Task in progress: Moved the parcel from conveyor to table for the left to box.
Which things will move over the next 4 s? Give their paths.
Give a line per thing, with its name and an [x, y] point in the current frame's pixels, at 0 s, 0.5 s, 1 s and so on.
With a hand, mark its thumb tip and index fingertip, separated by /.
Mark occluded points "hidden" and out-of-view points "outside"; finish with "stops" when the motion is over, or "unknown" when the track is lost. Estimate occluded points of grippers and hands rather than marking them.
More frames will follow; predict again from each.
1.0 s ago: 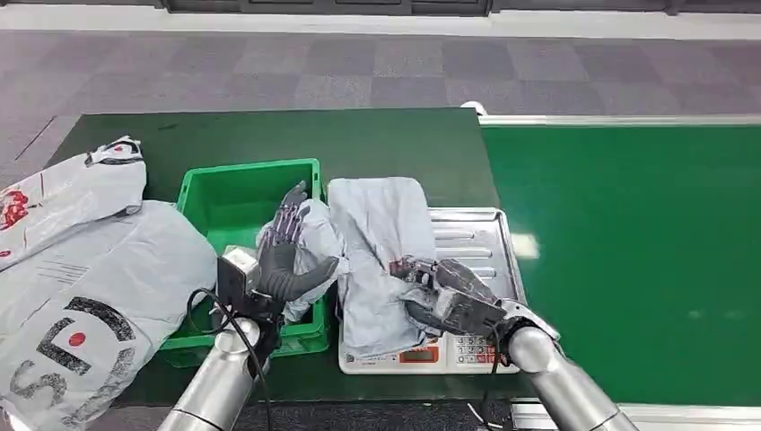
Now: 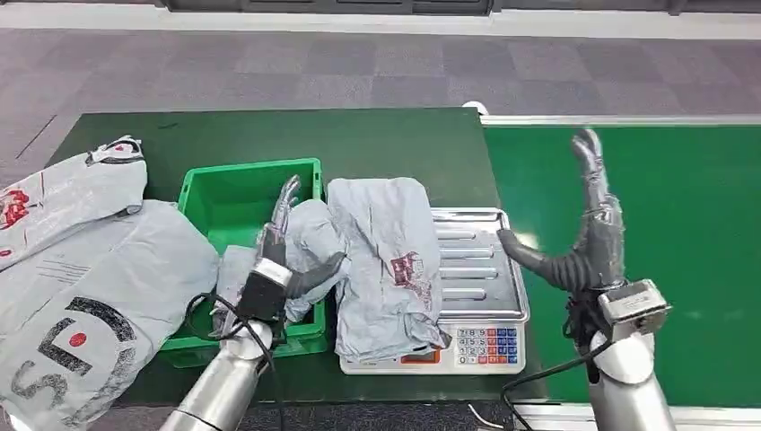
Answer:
large grey plastic parcel with red print: [384, 265] [384, 265] [386, 261] [383, 260] [342, 236] [247, 221] [222, 243] [239, 243] [256, 244]
small grey plastic parcel: [306, 254] [312, 254] [319, 250] [314, 248] [293, 244] hidden hidden hidden hidden
left robot hand: [341, 256]/[296, 179] [371, 298]/[402, 237] [398, 302]/[421, 269] [392, 284]/[395, 254] [322, 246]/[314, 208] [231, 231]/[241, 206] [269, 252]/[253, 239] [255, 245]/[218, 208] [241, 238]/[183, 177]
right robot hand: [502, 233]/[584, 131] [534, 243]/[612, 196] [517, 258]/[584, 212] [513, 259]/[581, 212] [510, 260]/[578, 210] [521, 263]/[591, 217] [533, 267]/[604, 224] stops

